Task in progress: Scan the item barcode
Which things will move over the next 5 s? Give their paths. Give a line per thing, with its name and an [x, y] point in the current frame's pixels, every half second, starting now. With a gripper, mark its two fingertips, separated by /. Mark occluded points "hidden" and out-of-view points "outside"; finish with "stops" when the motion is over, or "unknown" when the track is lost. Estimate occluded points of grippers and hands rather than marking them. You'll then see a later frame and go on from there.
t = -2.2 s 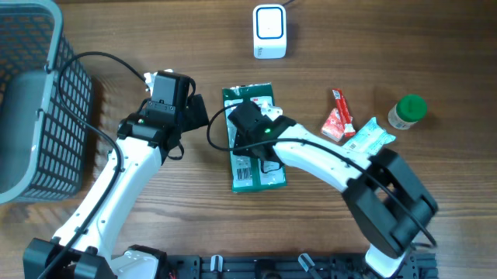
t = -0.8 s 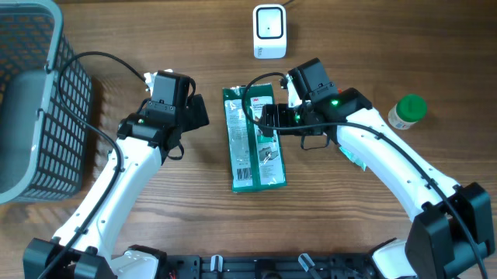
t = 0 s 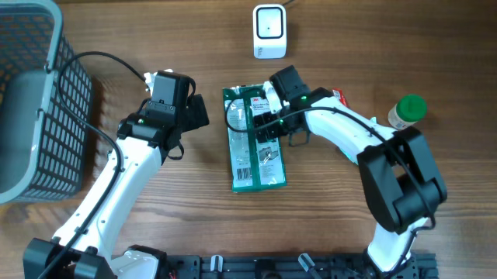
green 3M gloves package: [254, 138] [268, 147] stops
robot's right gripper: [254, 134]/[281, 126] [280, 155]/[309, 150] [274, 127]/[309, 121] [269, 119]/[304, 113] [269, 119]/[304, 113] [269, 119]/[304, 113] [269, 119]/[304, 113] [269, 119]/[304, 113] [269, 119]/[304, 113] [269, 118]/[304, 113] [266, 110]/[288, 108]

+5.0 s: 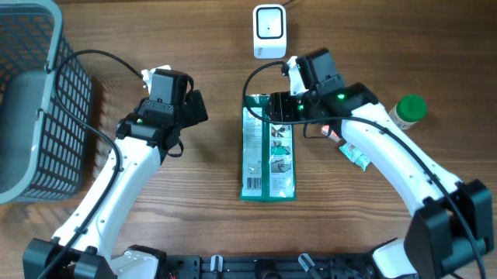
robot's right gripper: [266, 110]/[288, 108] [262, 153]/[294, 149] [262, 157]/[291, 153] [266, 147]/[298, 146] [275, 150]/[282, 150] [289, 139]/[293, 139] [276, 137]/[307, 141] [260, 139]/[290, 142] [272, 137]/[278, 138] [282, 140]/[305, 139] [272, 132]/[297, 130]

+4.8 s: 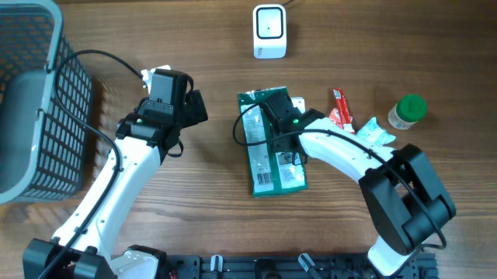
green 3M gloves package: [272, 142] [272, 142] [279, 143] [298, 109] [305, 72] [301, 28] [303, 3] [313, 6] [322, 9] [319, 58] [317, 107]
robot's right gripper: [279, 140]/[303, 138] [270, 136]/[294, 133] [282, 139]/[283, 139] [310, 104]/[312, 104] [315, 78]/[316, 78] outside outside [258, 1]/[259, 1] outside [333, 105]/[335, 105] [321, 111]/[358, 114]

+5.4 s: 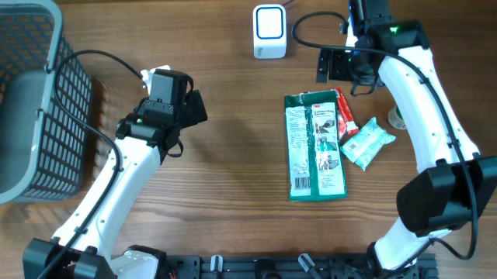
small green and white gum pack: [116, 172] [116, 172] [116, 172] hidden [116, 172] [116, 172] [116, 172] [137, 164] [155, 158] hidden [202, 139]
robot's left gripper: [156, 112]/[194, 102] [156, 112]/[194, 102] [157, 98]/[195, 87] [140, 111]/[173, 97] [120, 142]/[154, 122] [114, 163]/[147, 145] [111, 176]/[142, 157] [119, 168]/[144, 152] [181, 141]/[206, 134] [184, 132]/[213, 127] [186, 145]/[208, 146]
robot's right gripper: [320, 73]/[359, 76] [317, 49]/[356, 52] stops

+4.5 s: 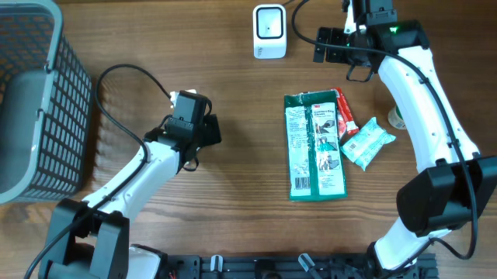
small green and white gum pack: hidden [202, 139] [210, 143] [209, 144] [214, 145] [227, 154] [236, 172] hidden [215, 183] [213, 183] hidden
robot's left gripper: [184, 132]/[213, 127] [186, 145]/[208, 146] [210, 137]/[223, 136] [207, 134]/[219, 133] [208, 142]/[221, 141] [229, 142]/[240, 143] [245, 158]/[254, 160] [221, 178]/[229, 178] [210, 173]/[232, 176] [196, 181]/[224, 188] [204, 191]/[215, 193]

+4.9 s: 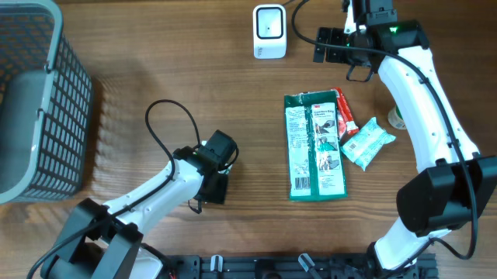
small green and white gum pack: hidden hidden hidden [234, 4] [245, 14] [256, 24] [260, 46] [254, 87] [248, 127] [247, 136] [247, 136]
robot's left gripper: [198, 191]/[218, 194] [215, 174]/[220, 175] [213, 32]/[213, 32] outside [253, 20]/[253, 21] [257, 17]/[257, 17] [240, 66]/[240, 66] [245, 145]/[245, 145] [231, 151]/[266, 149] [167, 85]/[206, 68] [115, 85]/[152, 58]

